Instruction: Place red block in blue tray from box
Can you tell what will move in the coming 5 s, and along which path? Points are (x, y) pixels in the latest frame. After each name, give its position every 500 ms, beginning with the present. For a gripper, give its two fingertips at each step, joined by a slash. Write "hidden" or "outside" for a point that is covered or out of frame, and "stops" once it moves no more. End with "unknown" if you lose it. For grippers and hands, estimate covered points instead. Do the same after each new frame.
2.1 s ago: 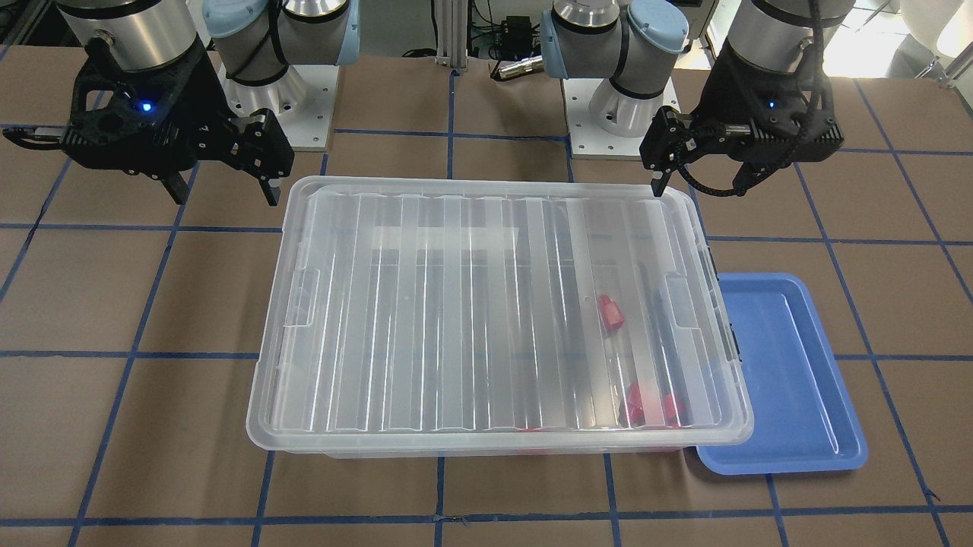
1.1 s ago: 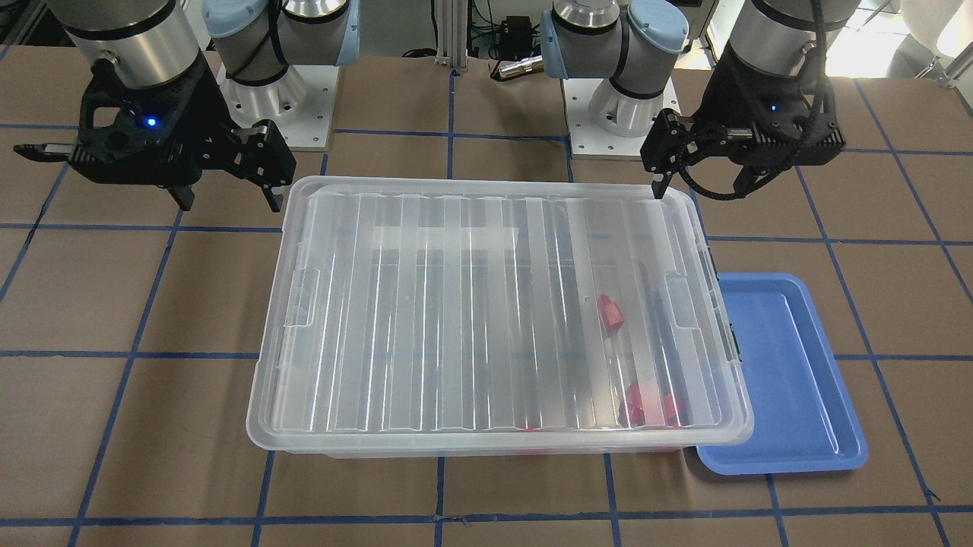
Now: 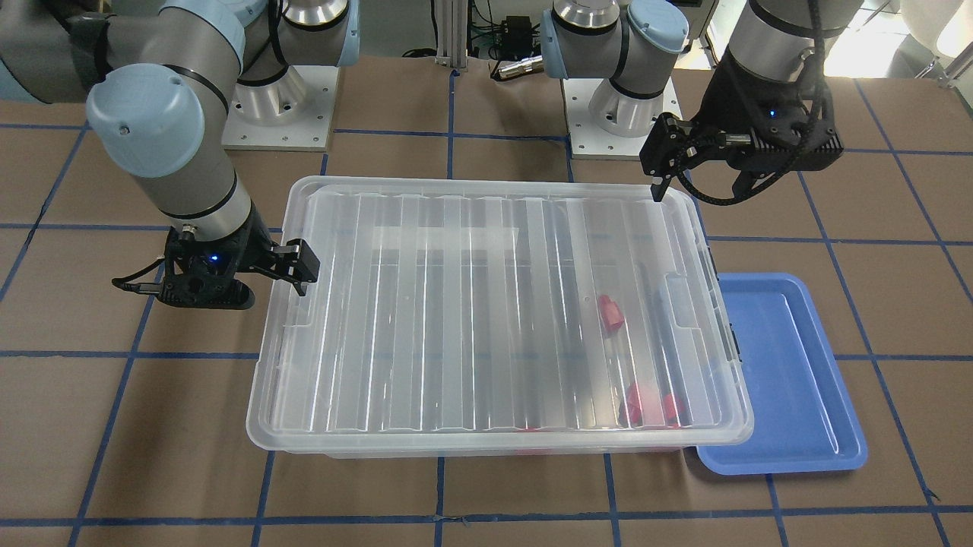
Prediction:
clear plastic box lid: (496, 311) (449, 311) (402, 311) (371, 311) (355, 311) (339, 310) stops
robot's left gripper: (732, 199)/(657, 198) (732, 198)/(657, 197) (732, 198)/(657, 197) (731, 196)/(657, 195) (711, 218)/(642, 216) (669, 255)/(607, 251) (652, 275)/(595, 274) (641, 291)/(588, 292) (633, 299)/(583, 306) (633, 308)/(584, 316) (626, 317)/(581, 326)
robot's right gripper: (299, 288)/(233, 286) (259, 293)/(191, 287) (199, 296)/(129, 291) (158, 295)/(88, 291) (132, 290)/(62, 284) (131, 292)/(60, 287) (178, 226)/(100, 224) (258, 179)/(180, 173) stops

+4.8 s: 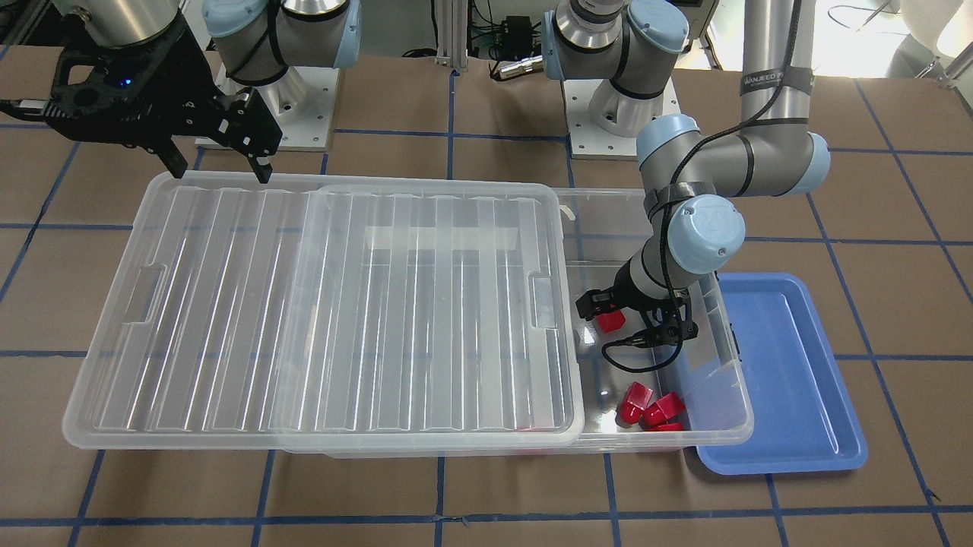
clear plastic box lid: (336, 310) (336, 310) (336, 310) (336, 310) (336, 310) (336, 310) (336, 310) (336, 310) (336, 310) (362, 310) (414, 311)
red block: (610, 319) (610, 319) (640, 308) (673, 297) (723, 307) (794, 346) (794, 362) (775, 371) stops
robot's left gripper: (630, 315)/(583, 324) (622, 317)/(581, 326) (617, 323)/(599, 327) (659, 303)/(637, 307) (746, 293)/(723, 292) (816, 344)/(794, 341) (788, 375)/(769, 373) (805, 374)/(763, 372) (846, 318)/(780, 313) (757, 269)/(679, 266) (711, 235)/(632, 233)
robot's right gripper: (264, 178)/(186, 173) (263, 180)/(185, 175) (261, 181)/(183, 177) (261, 181)/(183, 176) (263, 180)/(185, 176) (247, 182)/(166, 179) (122, 195)/(33, 192) (23, 218)/outside (69, 263)/outside (115, 274)/(48, 267) (168, 278)/(101, 272)

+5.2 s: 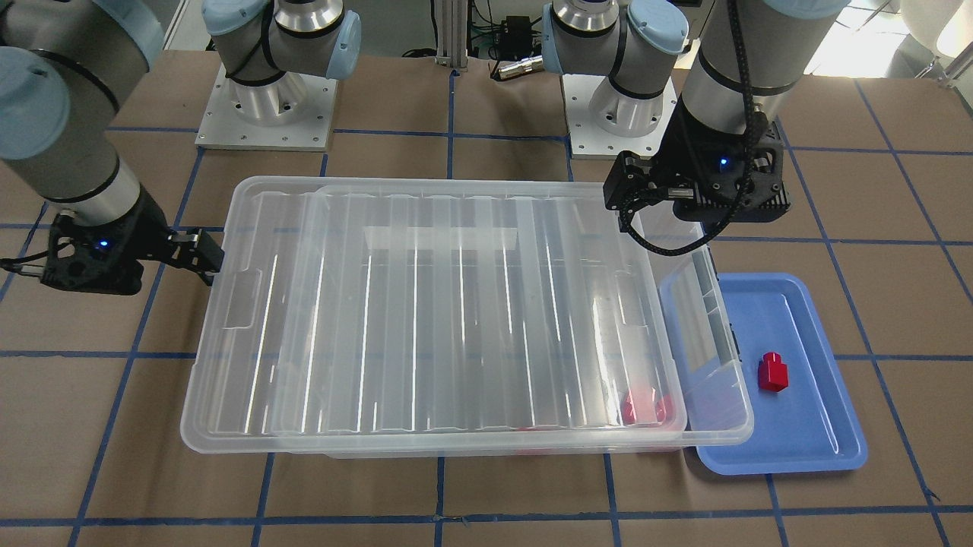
clear plastic box lid: (435, 311) (454, 311) (474, 311) (494, 311) stops
robot's left gripper: (703, 228)/(626, 227) (726, 210)/(650, 210) (740, 202)/(665, 204) (740, 200)/(665, 202) (739, 200)/(663, 202) (738, 200)/(662, 202) (738, 200)/(662, 202) (738, 198)/(662, 200) (736, 196)/(661, 198) (734, 196)/(659, 198) (731, 188)/(657, 189)
robot's right gripper: (208, 279)/(141, 274) (263, 281)/(197, 278) (250, 272)/(176, 269) (261, 205)/(183, 199) (264, 197)/(186, 192) stops

